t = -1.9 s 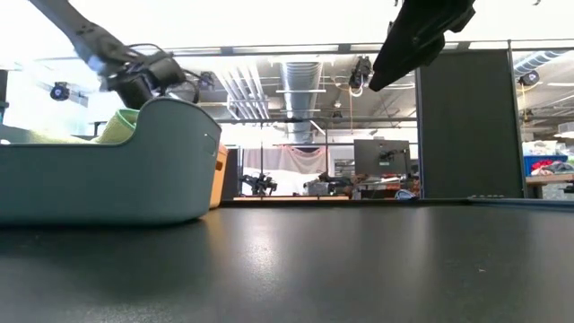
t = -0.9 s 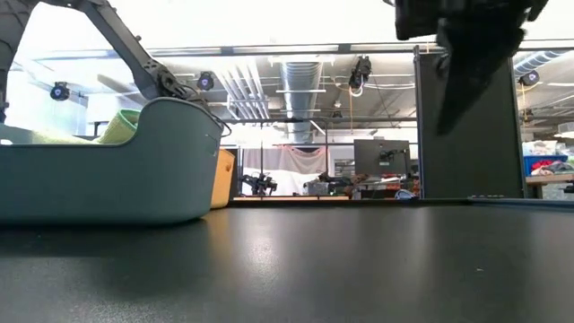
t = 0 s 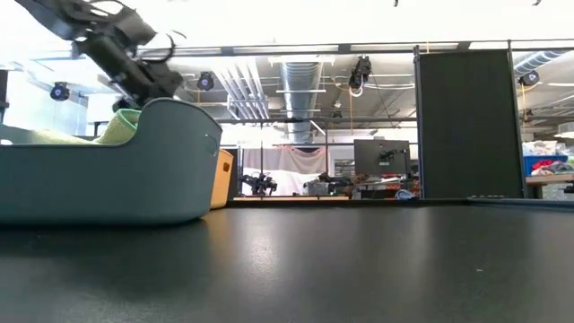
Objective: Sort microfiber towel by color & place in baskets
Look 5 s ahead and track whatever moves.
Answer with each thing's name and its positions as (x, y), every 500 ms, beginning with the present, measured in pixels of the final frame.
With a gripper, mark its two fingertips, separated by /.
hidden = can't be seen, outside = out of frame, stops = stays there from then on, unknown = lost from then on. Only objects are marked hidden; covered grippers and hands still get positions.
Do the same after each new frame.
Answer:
lime green microfiber towel: hidden (525, 215) (462, 214) (462, 214) (465, 214) (479, 213) (460, 186) (326, 93) (173, 88) (114, 124) (105, 143)
left gripper: (183, 133)/(172, 135) (196, 107)/(185, 115) (222, 41)/(226, 62) (295, 55)/(297, 79) (392, 128)/(388, 143) (431, 216)/(428, 210) (421, 184)/(419, 181) (304, 65)/(300, 68) (144, 64)/(142, 66) (111, 114)/(117, 107) (128, 136)/(133, 129)
right gripper: outside (572, 194)/(572, 199) (387, 141)/(396, 155) (432, 69)/(438, 90) (488, 96)/(495, 101) (505, 110)/(512, 114) (477, 105)/(483, 109) (410, 104)/(415, 109) (394, 121)/(399, 125) (394, 124)/(399, 129) (377, 112)/(382, 117)

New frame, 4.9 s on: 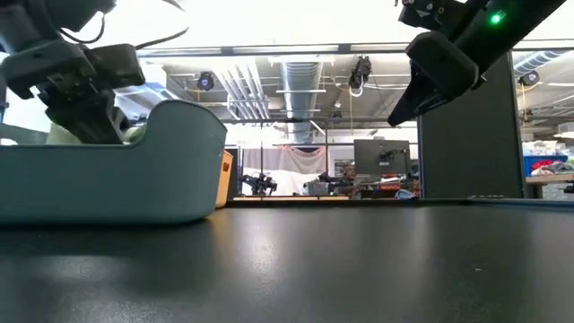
left gripper: (118, 158)/(133, 149) (153, 75)/(133, 73) (174, 37)/(138, 46) (181, 31)/(142, 54) (161, 41)/(133, 76) (163, 56)/(135, 88) (153, 74)/(122, 108) (140, 77)/(114, 117) (136, 79)/(115, 116) (138, 83)/(116, 118) (139, 87)/(117, 120)
right gripper: (387, 120)/(393, 126) (348, 88)/(352, 92) (331, 72)/(336, 76) (344, 65)/(348, 70) (432, 48)/(437, 59) (450, 48)/(481, 82) (445, 79)/(485, 114) (442, 98)/(485, 125) (439, 114)/(486, 134) (444, 100)/(484, 127) (449, 86)/(482, 119)

